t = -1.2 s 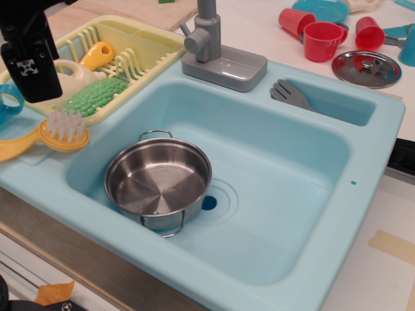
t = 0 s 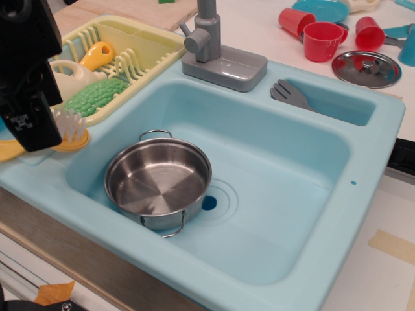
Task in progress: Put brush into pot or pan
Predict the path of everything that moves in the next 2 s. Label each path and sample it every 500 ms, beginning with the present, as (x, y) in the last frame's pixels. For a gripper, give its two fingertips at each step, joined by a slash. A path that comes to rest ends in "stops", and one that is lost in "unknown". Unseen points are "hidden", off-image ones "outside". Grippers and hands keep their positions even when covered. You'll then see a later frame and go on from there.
yellow dish brush: (45, 137) (44, 136) (45, 134) (79, 134) (110, 143)
black robot gripper: (45, 147)/(47, 104) (54, 157)/(54, 113) (60, 155)/(57, 135) (105, 153)/(101, 133) (138, 159)/(134, 141)

